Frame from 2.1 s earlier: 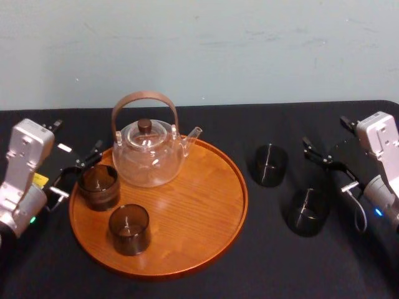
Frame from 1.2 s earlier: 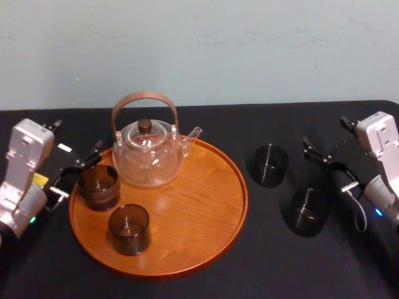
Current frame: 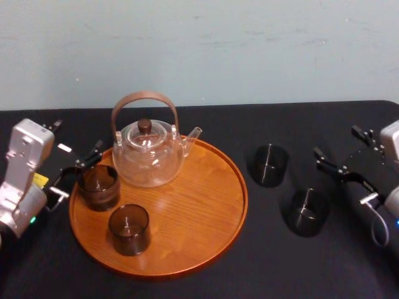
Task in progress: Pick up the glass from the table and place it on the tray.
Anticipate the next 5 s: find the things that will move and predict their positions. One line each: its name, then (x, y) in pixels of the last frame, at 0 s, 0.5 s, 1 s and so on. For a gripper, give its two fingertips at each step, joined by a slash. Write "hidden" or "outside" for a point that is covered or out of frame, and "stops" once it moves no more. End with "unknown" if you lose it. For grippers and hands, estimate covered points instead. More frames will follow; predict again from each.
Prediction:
robot's right gripper: (319, 148)/(355, 128) (332, 162)/(368, 142) (332, 182)/(366, 160) (318, 203)/(350, 178) (314, 216)/(344, 191) (313, 224)/(342, 201) (312, 225)/(341, 203) (303, 222)/(331, 200) (298, 215)/(325, 194) (292, 216)/(319, 194) (293, 214)/(318, 194)

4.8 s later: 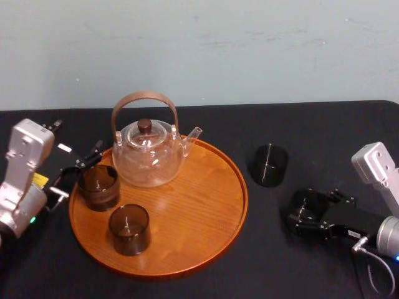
smoky brown glass cup: (308, 212) (307, 211) (307, 209) (278, 199) (249, 190) (220, 190) (204, 197) (200, 205) (199, 212) (198, 218) (198, 222)
robot's right gripper: (292, 215)/(319, 194) (293, 214)/(318, 194) (293, 210)/(317, 190) (271, 187)/(294, 164) (234, 189)/(254, 162) (204, 198)/(222, 169) (188, 204)/(206, 175) (187, 211)/(204, 183) (186, 219)/(203, 192) (186, 225)/(203, 198) (186, 229)/(203, 201)

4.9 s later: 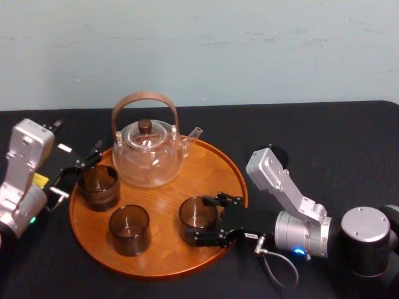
robot's right gripper: (186, 228)/(203, 201) (187, 229)/(203, 202) (187, 232)/(205, 202) (187, 229)/(206, 199) (205, 232)/(222, 201) (240, 226)/(258, 195) (268, 194)/(292, 171) (279, 181)/(307, 165) (274, 184)/(302, 169) (270, 175)/(298, 161) (264, 173)/(291, 159)

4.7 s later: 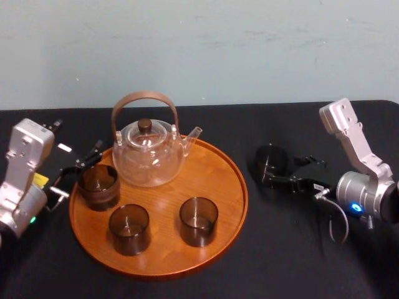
smoky brown glass cup: (270, 165) (270, 165) (270, 165) (270, 164) (271, 163) (271, 161) (262, 149) (245, 148) (223, 157) (217, 164) (215, 170)
robot's right gripper: (267, 174)/(295, 159) (261, 172)/(288, 158) (255, 167)/(282, 153) (253, 168)/(280, 153) (255, 167)/(279, 154) (256, 165)/(280, 152) (251, 147)/(275, 131) (225, 147)/(248, 129) (207, 161)/(227, 140) (204, 170)/(223, 149) (201, 176)/(218, 153)

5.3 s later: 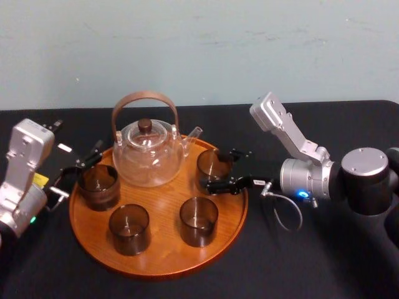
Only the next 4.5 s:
robot's right gripper: (200, 178)/(218, 156) (201, 181)/(218, 159) (201, 181)/(219, 160) (201, 182)/(220, 158) (202, 181)/(221, 158) (223, 180)/(242, 156) (261, 163)/(285, 140) (284, 136)/(316, 120) (286, 142)/(319, 128) (286, 142)/(318, 127)

